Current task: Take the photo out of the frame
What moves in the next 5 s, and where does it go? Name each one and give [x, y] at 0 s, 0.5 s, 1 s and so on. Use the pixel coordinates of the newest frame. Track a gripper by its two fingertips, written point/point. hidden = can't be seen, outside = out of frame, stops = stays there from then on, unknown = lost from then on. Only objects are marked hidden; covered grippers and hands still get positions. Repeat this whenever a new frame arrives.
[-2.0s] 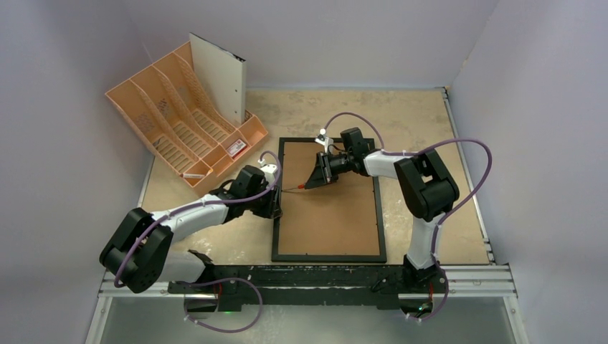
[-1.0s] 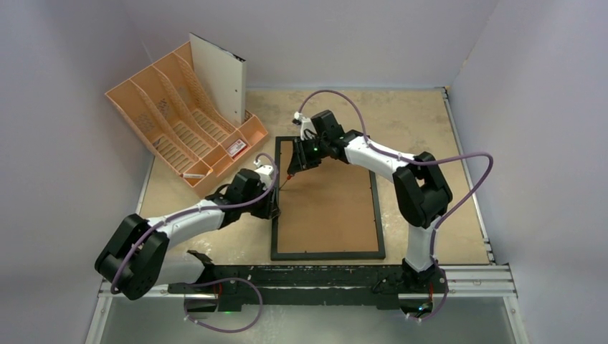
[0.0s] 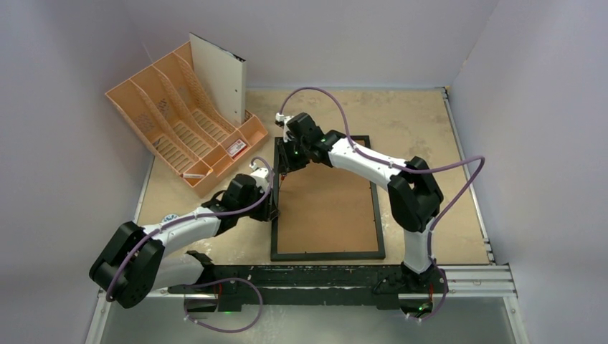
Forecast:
red-handled screwdriver: [284, 175] [294, 176] [316, 173] [319, 165] [310, 158] [307, 155] [304, 152] [302, 150] stops
robot's left gripper: [273, 210]/[279, 212] [273, 210]/[279, 212] [274, 211]/[279, 213] [273, 213]/[281, 216] [266, 194]/[283, 199] [262, 178]/[279, 178] [265, 176]/[279, 176] [269, 177]/[279, 177] [272, 177]/[280, 177] stops
robot's right gripper: [279, 172]/[283, 170] [291, 167]/[295, 166] [318, 170]/[321, 170] [319, 159]/[322, 159] [311, 152]/[313, 152] [307, 149]/[309, 149] [304, 146]/[306, 146] stops

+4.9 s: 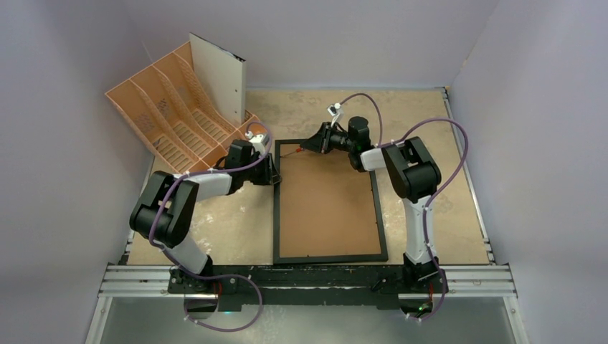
robot's right gripper: [301, 145]/[302, 144] [300, 145]/[302, 145] [300, 146]/[301, 145] [300, 146]/[301, 145] [290, 139]/[292, 138] [284, 136]/[286, 135] [278, 135]/[281, 133] [280, 135]/[283, 133] [295, 144]/[298, 144] [300, 143]/[301, 144] [306, 139]/[307, 139]

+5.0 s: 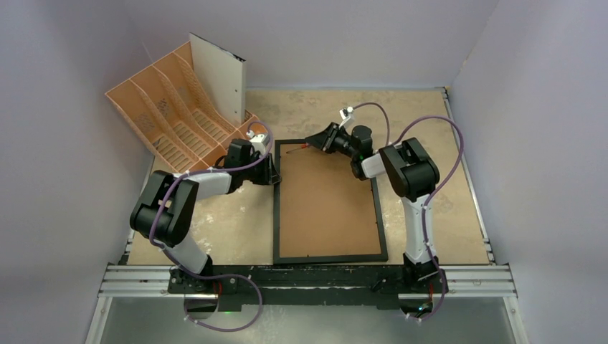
red-handled screwdriver: [306, 145] [303, 147] [301, 149] [300, 148] [297, 146] [291, 143] [284, 143] [286, 146] [304, 157] [311, 170] [319, 183]
robot's left gripper: [275, 178]/[280, 178] [275, 178]/[280, 178] [275, 178]/[280, 178] [275, 178]/[280, 178] [275, 178]/[280, 178] [275, 178]/[280, 178] [275, 178]/[280, 178] [275, 178]/[280, 178] [272, 178]/[279, 179] [272, 171]/[283, 175] [301, 190]/[307, 205]
robot's right gripper: [306, 139]/[307, 139] [301, 141]/[302, 142] [300, 143]/[302, 143] [299, 143]/[301, 144] [296, 140]/[298, 140] [288, 135]/[290, 135] [276, 134]/[279, 132] [270, 134]/[273, 132] [302, 140]/[305, 139] [315, 157]/[318, 156] [315, 174]/[317, 173]

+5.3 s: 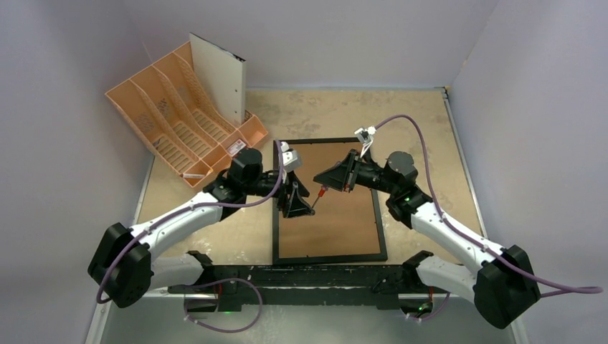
red-handled screwdriver: [323, 190] [322, 191] [319, 193] [315, 198] [314, 201] [314, 201] [315, 203] [335, 194] [366, 180] [386, 173] [383, 171]
robot's left gripper: [310, 194]/[315, 211] [319, 206]/[320, 210] [311, 206]/[311, 208] [303, 211]/[303, 213] [303, 212]/[303, 214] [303, 214]/[303, 216] [302, 212]/[303, 217] [267, 170]/[285, 182] [261, 202]/[281, 206] [263, 208]/[282, 211] [274, 213]/[292, 217]
robot's right gripper: [314, 177]/[316, 176] [316, 178]/[316, 177] [316, 188]/[323, 180] [322, 201]/[327, 194] [320, 201]/[322, 197] [319, 201]/[320, 198] [319, 201]/[320, 199] [330, 196]/[333, 195] [379, 170]/[383, 171] [385, 171]/[389, 172] [380, 173]/[384, 174]

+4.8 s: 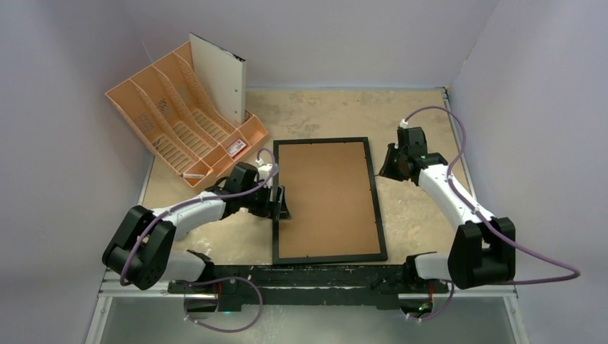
black picture frame with brown backing: [326, 200] [333, 198] [337, 198] stops
red-handled screwdriver: [384, 174] [382, 164] [394, 150] [408, 179] [419, 207] [417, 225] [409, 232] [407, 224] [411, 200] [409, 173] [393, 158]
robot's left gripper: [272, 212]/[290, 216] [286, 221]/[303, 225] [291, 226]/[310, 233] [301, 142]/[321, 153] [297, 134]/[313, 146] [296, 140]/[311, 152] [297, 142]/[311, 154] [292, 150]/[305, 161] [278, 162]/[294, 171] [269, 189]/[286, 195] [269, 213]/[285, 217]
robot's right gripper: [381, 173]/[385, 174] [378, 163]/[383, 164] [392, 150]/[396, 151] [414, 189]/[418, 191] [420, 210]/[423, 213] [417, 228]/[422, 231] [408, 230]/[412, 233] [406, 222]/[410, 225] [409, 198]/[413, 200] [408, 171]/[412, 173] [397, 161]/[400, 163]

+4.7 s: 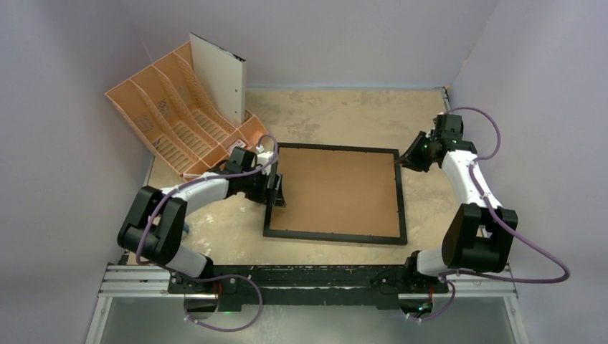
red-handled screwdriver: [402, 163] [386, 153] [352, 165] [336, 177] [324, 186] [314, 190] [304, 195] [300, 196] stops
robot's left gripper: [269, 200]/[285, 204] [269, 220]/[286, 223] [262, 205]/[281, 208] [257, 208]/[275, 207] [256, 213]/[273, 211] [259, 215]/[272, 214] [264, 214]/[273, 213] stops
robot's right gripper: [399, 161]/[403, 164] [393, 151]/[397, 153] [352, 166]/[354, 166] [339, 182]/[341, 180] [327, 189]/[329, 187] [315, 194]/[317, 191] [307, 196]/[309, 194] [303, 200]/[305, 198] stops

